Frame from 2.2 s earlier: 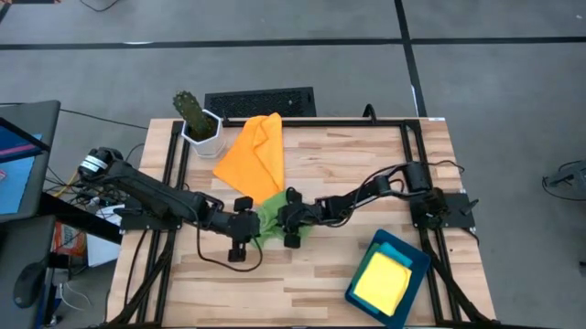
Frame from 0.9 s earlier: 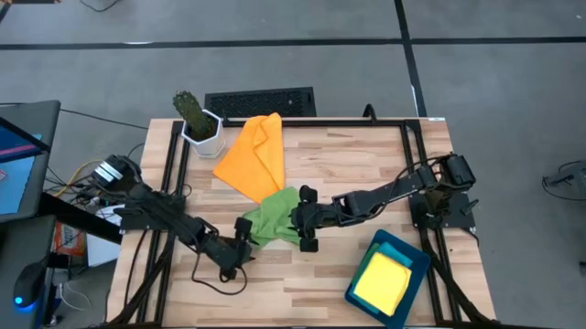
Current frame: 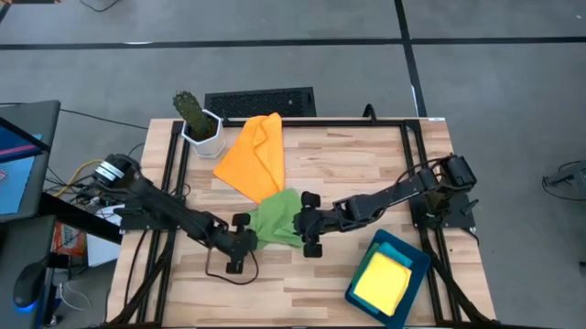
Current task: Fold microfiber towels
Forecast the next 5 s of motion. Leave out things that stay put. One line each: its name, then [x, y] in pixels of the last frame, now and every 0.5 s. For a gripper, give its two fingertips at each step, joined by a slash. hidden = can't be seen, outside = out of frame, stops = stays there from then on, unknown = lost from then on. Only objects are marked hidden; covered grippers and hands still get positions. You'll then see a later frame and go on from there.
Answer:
green microfiber towel: [275, 221] [266, 221] [256, 221] [252, 218] [242, 242] [265, 213] [274, 217] [270, 232] stops
robot's left gripper: [254, 248]/[254, 248] [247, 236]/[247, 236] [230, 219]/[230, 219] [233, 203]/[233, 203] [232, 214]/[232, 214] [261, 187]/[261, 187] [256, 226]/[256, 226] [242, 264]/[242, 264] [236, 268]/[236, 268] stops
robot's right gripper: [293, 234]/[293, 222] [294, 247]/[293, 236] [282, 248]/[281, 235] [265, 227]/[265, 214] [264, 221]/[262, 208] [267, 223]/[265, 210] [285, 221]/[285, 210] [280, 235]/[280, 226] [278, 224]/[277, 213] [290, 230]/[289, 219] [290, 216]/[290, 215]

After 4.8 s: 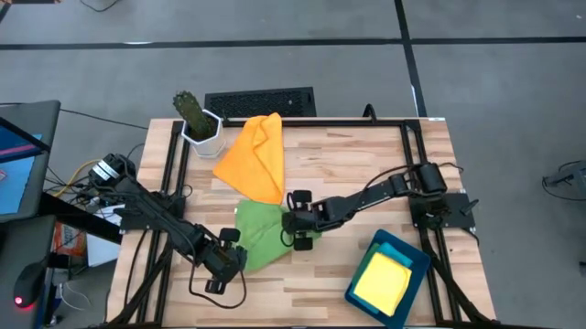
green microfiber towel: [269, 235] [268, 226] [280, 175] [272, 223] [272, 223] [274, 214] [278, 198] [282, 182] [277, 183] [279, 225] [279, 234]
robot's left gripper: [235, 267]/[235, 267] [236, 241]/[236, 241] [223, 177]/[223, 177] [231, 248]/[231, 248] [227, 251]/[227, 251] [226, 252]/[226, 252] [229, 249]/[229, 249] [232, 167]/[232, 167] [220, 174]/[220, 174] [211, 263]/[211, 263] [223, 242]/[223, 242]
robot's right gripper: [290, 221]/[290, 217] [296, 194]/[296, 193] [323, 178]/[323, 177] [318, 246]/[318, 242] [313, 232]/[318, 220] [311, 230]/[313, 224] [315, 223]/[315, 223] [353, 151]/[353, 151] [342, 173]/[342, 173] [333, 255]/[333, 254] [335, 233]/[335, 232]

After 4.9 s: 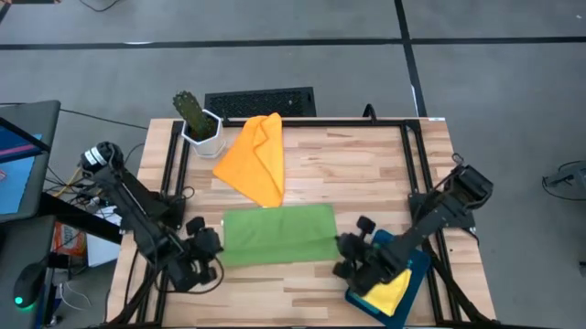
robot's left gripper: [222, 250]/[222, 250] [223, 227]/[223, 227] [225, 223]/[225, 223] [226, 214]/[230, 222] [224, 220]/[227, 228] [223, 218]/[227, 225] [223, 222]/[227, 228] stops
robot's right gripper: [335, 240]/[336, 240] [330, 217]/[330, 217] [330, 220]/[331, 217] [329, 221]/[333, 212] [329, 218]/[334, 209] [331, 227]/[337, 218] stops

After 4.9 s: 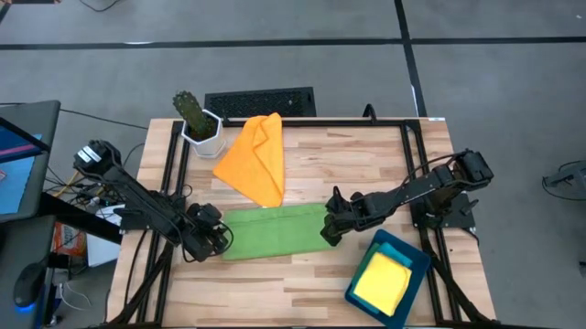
robot's left gripper: [220, 223]/[225, 229] [225, 225]/[226, 227] [226, 227]/[226, 227] [226, 227]/[226, 227] [225, 228]/[225, 228] [225, 227]/[225, 227] [226, 227]/[226, 227] [226, 227]/[226, 227] [225, 224]/[225, 224] [222, 217]/[222, 217] [223, 214]/[223, 214]
robot's right gripper: [330, 223]/[337, 215] [330, 223]/[337, 215] [333, 223]/[341, 217] [329, 223]/[335, 218] [329, 223]/[338, 216] [329, 218]/[338, 212] [326, 226]/[334, 221] [330, 224]/[330, 223] [331, 218]/[331, 217] [330, 209]/[331, 209] [329, 210]/[331, 209]

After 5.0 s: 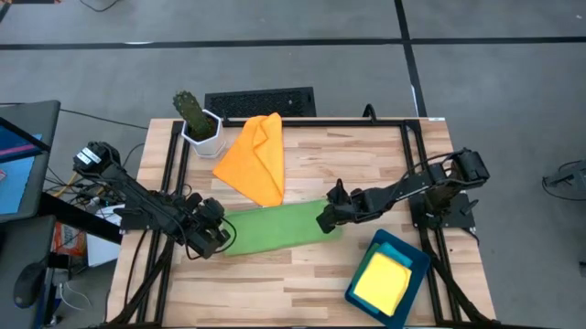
robot's left gripper: [223, 214]/[223, 214] [222, 208]/[227, 215] [243, 237]/[244, 238] [242, 248]/[242, 248] [233, 253]/[233, 253] [233, 252]/[233, 252] [233, 248]/[233, 248] [233, 252]/[233, 252] [225, 258]/[225, 258] stops
robot's right gripper: [329, 210]/[331, 209] [331, 200]/[339, 194] [320, 221]/[325, 216] [331, 222]/[332, 221] [320, 209]/[321, 208] [323, 203]/[324, 202] [326, 232]/[327, 231] [328, 236]/[329, 235] [325, 237]/[325, 236] [333, 239]/[333, 239] [331, 234]/[332, 233]

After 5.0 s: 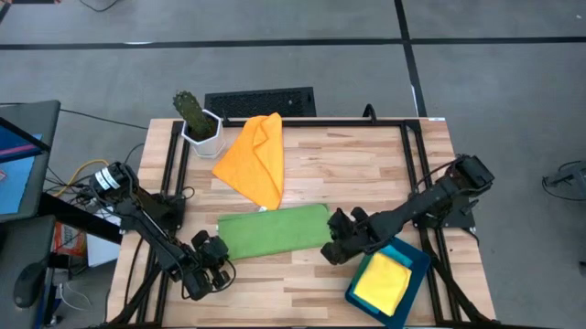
robot's left gripper: [227, 255]/[227, 256] [228, 252]/[232, 258] [234, 244]/[239, 254] [229, 228]/[235, 236] [237, 219]/[242, 230] [240, 209]/[245, 220] [244, 209]/[249, 220] [245, 209]/[249, 220] [245, 209]/[249, 220] [245, 211]/[249, 222] [239, 231]/[242, 241]
robot's right gripper: [331, 234]/[332, 233] [326, 227]/[327, 226] [325, 210]/[328, 208] [325, 207]/[327, 204] [314, 212]/[315, 209] [314, 228]/[316, 224] [309, 229]/[311, 226] [308, 230]/[310, 227] [309, 233]/[310, 229] [308, 230]/[309, 227] [302, 235]/[303, 232]

